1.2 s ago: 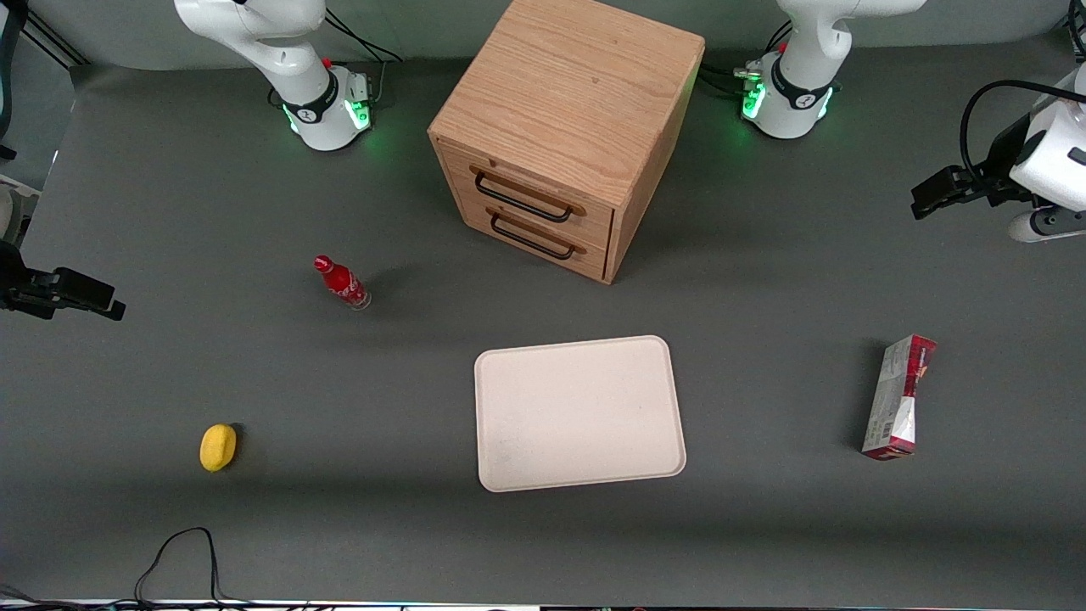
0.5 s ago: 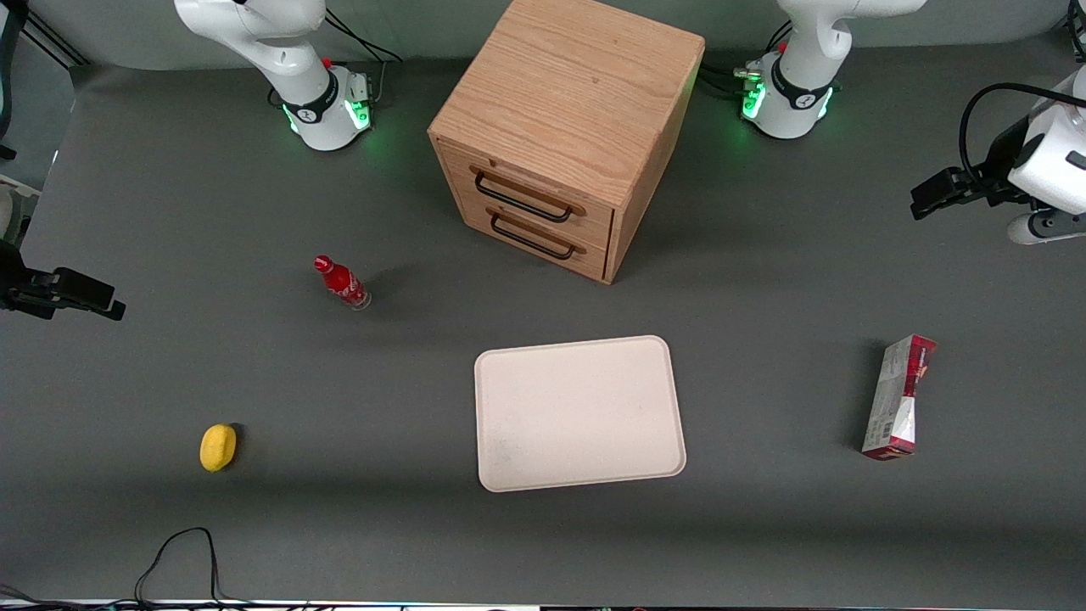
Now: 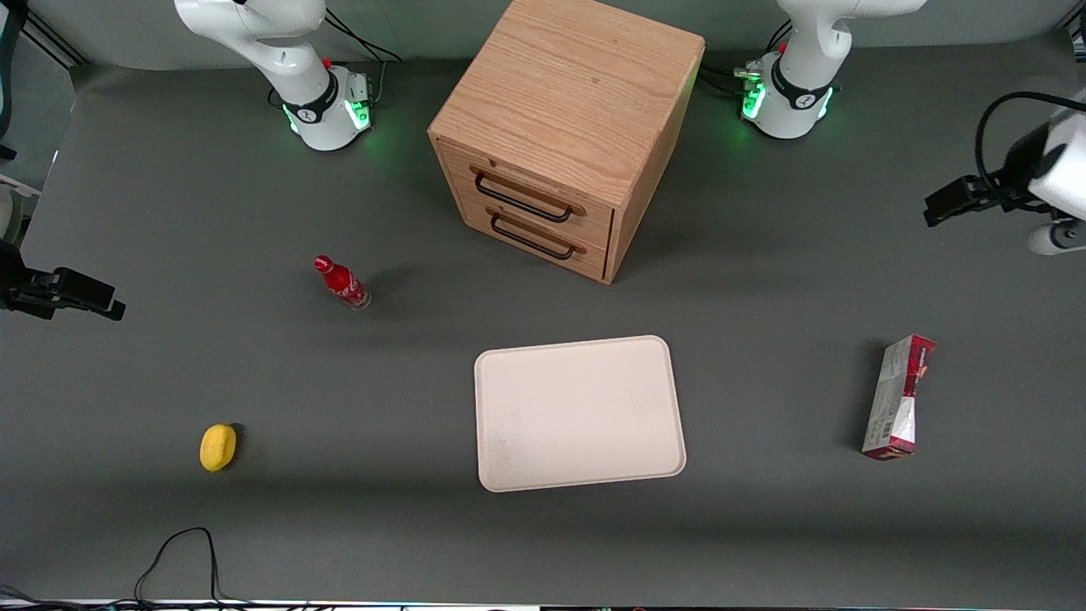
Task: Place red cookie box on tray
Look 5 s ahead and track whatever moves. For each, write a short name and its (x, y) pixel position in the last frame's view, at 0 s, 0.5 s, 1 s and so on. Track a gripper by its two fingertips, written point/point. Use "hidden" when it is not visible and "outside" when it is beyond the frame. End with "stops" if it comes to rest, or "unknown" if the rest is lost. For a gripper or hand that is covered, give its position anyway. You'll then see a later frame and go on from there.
red and white cookie box: (898, 397) (898, 397) (898, 397) (898, 397) (898, 397) (898, 397) (897, 397) (893, 394) (945, 331) (858, 332) (771, 332)
gripper: (931, 220)/(1000, 207) (1036, 257)/outside (1003, 275)/(1078, 276) (929, 342)/(989, 352) (884, 373)/(935, 386) (883, 375)/(932, 389) (891, 383)/(909, 388) (896, 385)/(898, 385) (959, 309)/(961, 310) (976, 223)/(978, 223) (824, 260)/(826, 260)

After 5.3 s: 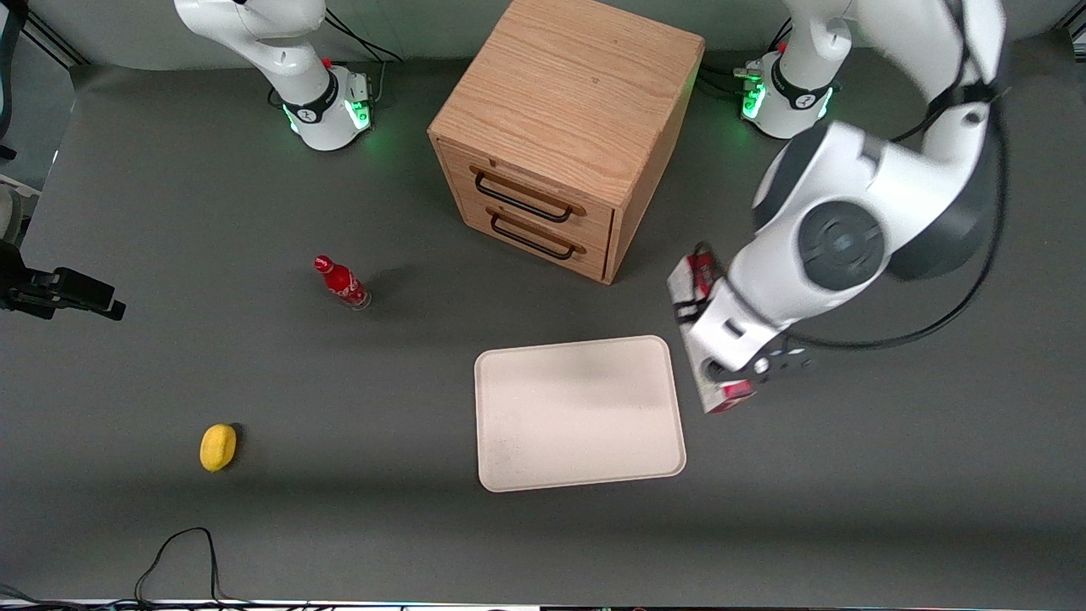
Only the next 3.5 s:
red and white cookie box: (711, 333) (671, 379) (656, 392) stops
gripper: (703, 321)/(705, 321) (659, 369)/(661, 368) (650, 382)/(651, 382) (651, 383)/(652, 383) (637, 386)/(667, 383) (659, 374)/(713, 367) (764, 320)/(823, 311) (912, 267)/(978, 260)

